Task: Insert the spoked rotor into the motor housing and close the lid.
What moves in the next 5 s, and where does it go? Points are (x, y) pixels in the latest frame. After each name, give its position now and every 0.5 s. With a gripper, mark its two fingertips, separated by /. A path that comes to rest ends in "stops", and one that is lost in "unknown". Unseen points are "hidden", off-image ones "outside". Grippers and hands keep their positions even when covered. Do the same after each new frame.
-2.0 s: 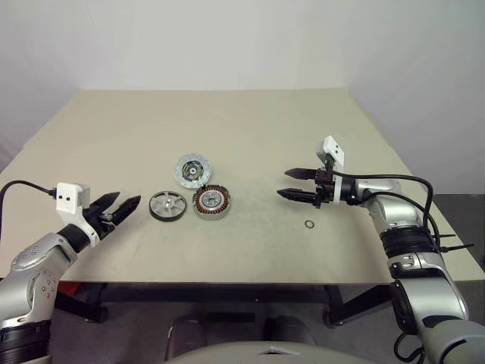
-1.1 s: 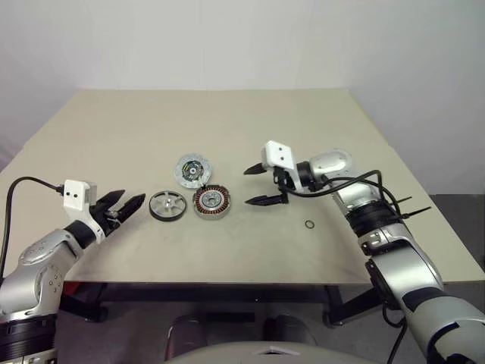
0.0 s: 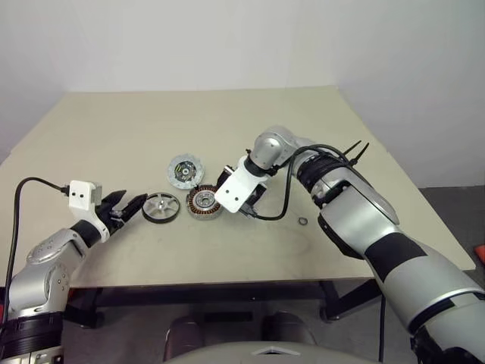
motor housing with copper coils: (205, 202) (205, 202) (205, 202) (206, 202) (206, 201) (206, 200) (211, 195) (219, 198) (227, 201) (234, 205) (235, 206)
round lid with circuit board: (186, 171) (186, 171) (186, 171) (187, 171) (189, 169) (192, 167) (209, 158) (213, 162) (217, 166) (222, 168) (224, 170)
right gripper: (215, 190)/(236, 211) (208, 195)/(228, 215) (212, 197)/(229, 212) (214, 199)/(224, 210) (215, 202)/(221, 209) (216, 202)/(222, 208) (220, 200)/(225, 205) (228, 202)/(233, 207) (236, 204)/(241, 209) (243, 206)/(250, 212) (242, 206)/(252, 213)

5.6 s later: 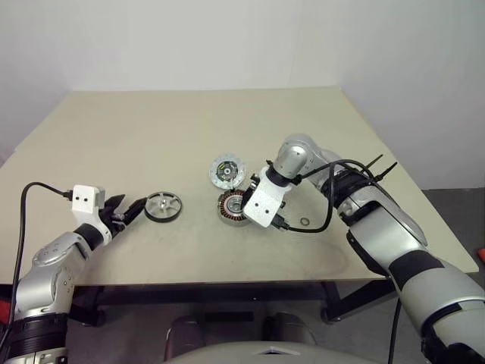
small ring washer: (305, 221) (308, 224) (310, 224) (310, 224) (310, 224) (310, 224) (310, 224) (310, 224) (313, 225) (309, 222) (294, 212)
left gripper: (125, 195)/(147, 198) (127, 199)/(149, 202) (132, 200)/(153, 203) (136, 199)/(156, 202) (133, 199)/(154, 203) (132, 199)/(152, 203) stops
right gripper: (242, 206)/(255, 215) (243, 182)/(251, 199) (274, 188)/(274, 204) (293, 184)/(291, 199) (302, 199)/(299, 224) (305, 204)/(300, 231) (307, 207)/(301, 233) (304, 206)/(298, 226) (307, 209)/(302, 229) (305, 211)/(301, 223) (292, 207)/(289, 214)

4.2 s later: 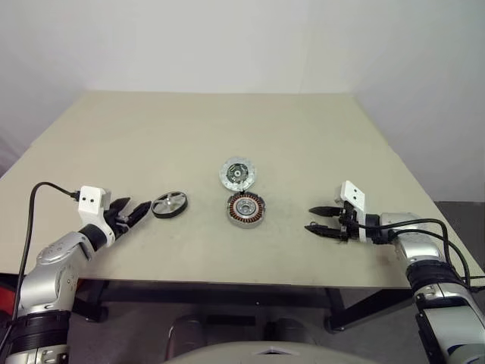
small ring washer: (314, 226) (305, 219) (278, 203) (249, 198) (238, 202) (237, 205) stops
right gripper: (308, 211)/(304, 227) (302, 211)/(299, 221) (277, 198)/(274, 206) (248, 193)/(246, 201) (237, 197)/(236, 206) (234, 200)/(233, 208) (232, 197)/(231, 212) (231, 196)/(230, 215) (233, 200)/(232, 212) (236, 204)/(234, 208) (235, 197)/(234, 200)

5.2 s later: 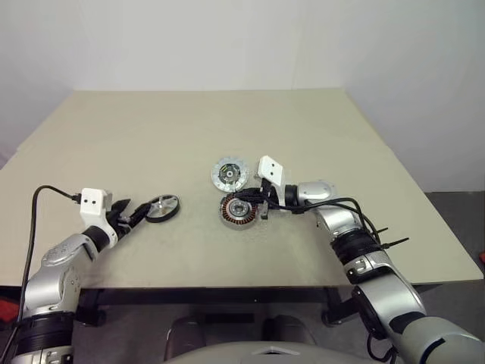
motor housing with copper coils: (238, 212) (238, 212) (239, 211) (238, 211) (238, 211) (238, 211) (240, 211) (242, 211) (244, 211) stops
round lid with circuit board: (229, 174) (229, 174) (230, 174) (229, 174) (229, 174) (229, 174) (231, 174) (234, 174) (236, 174) (238, 174) (240, 174)
spoked rotor: (161, 209) (160, 209) (162, 209) (164, 209) (165, 208) (167, 204) (190, 191) (229, 182) (245, 183) (247, 196) (248, 200)
left gripper: (130, 199)/(152, 203) (143, 202)/(162, 199) (152, 208)/(158, 200) (168, 207)/(174, 200) (164, 208)/(167, 203) (165, 205)/(167, 202) (187, 192)/(189, 189) (224, 183)/(226, 179) (238, 185)/(240, 181) (241, 196)/(243, 192) (244, 199)/(246, 195)
right gripper: (234, 193)/(233, 196) (236, 191)/(235, 195) (237, 191)/(236, 195) (236, 191)/(235, 195) (240, 186)/(239, 189) (243, 184)/(242, 187) (257, 200)/(256, 204) (259, 206)/(258, 209) stops

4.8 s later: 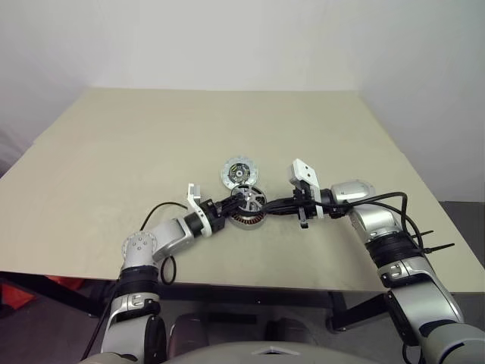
motor housing with copper coils: (247, 211) (249, 211) (244, 210) (245, 211) (244, 212) (243, 212) (242, 212) (244, 211) (242, 211) (238, 211) (236, 210)
spoked rotor: (248, 200) (249, 200) (243, 206) (244, 207) (244, 208) (243, 209) (242, 208) (244, 208) (242, 208) (238, 208) (236, 207)
left gripper: (242, 199)/(245, 196) (246, 198)/(248, 194) (236, 202)/(240, 197) (217, 205)/(222, 199) (200, 193)/(204, 188) (193, 186)/(197, 181) (195, 185)/(199, 180) (193, 186)/(198, 181) (194, 189)/(198, 184) (198, 194)/(202, 189) (196, 197)/(200, 192)
right gripper: (262, 207)/(261, 210) (261, 206)/(261, 209) (261, 206)/(260, 209) (257, 202)/(256, 205) (242, 197)/(242, 201) (242, 197)/(241, 201) (254, 188)/(261, 205) (260, 200)/(272, 221) (259, 208)/(272, 231) (255, 206)/(269, 227) (249, 207)/(264, 226)

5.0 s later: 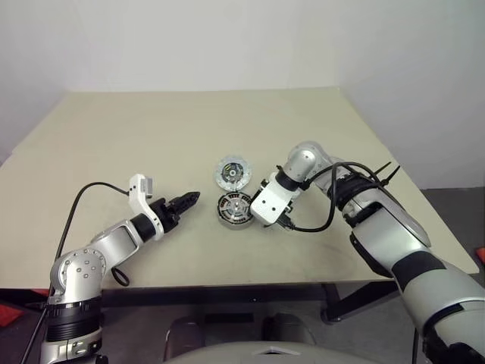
motor housing with copper coils: (236, 210) (237, 208) (232, 203) (225, 195) (219, 194) (213, 193) stops
round lid with circuit board: (233, 173) (235, 169) (247, 174) (255, 181) (251, 186) (248, 193) (241, 202) stops
spoked rotor: (236, 207) (237, 206) (232, 199) (225, 190) (219, 189) (213, 189) stops
left gripper: (196, 197)/(200, 192) (194, 196)/(198, 191) (194, 200)/(198, 194) (192, 203)/(196, 198) (185, 203)/(188, 197) (180, 202)/(183, 197) (180, 199)/(183, 194) (184, 202)/(187, 196) (190, 203)/(194, 198) (197, 201)/(202, 196) (196, 203)/(200, 198)
right gripper: (249, 207)/(264, 226) (247, 209)/(253, 215) (237, 207)/(239, 213) (223, 200)/(221, 205) (212, 197)/(209, 202) (201, 192)/(196, 200) (196, 185)/(188, 197) (199, 164)/(182, 183) (197, 153)/(178, 177) (189, 154)/(179, 179) (201, 144)/(199, 174)

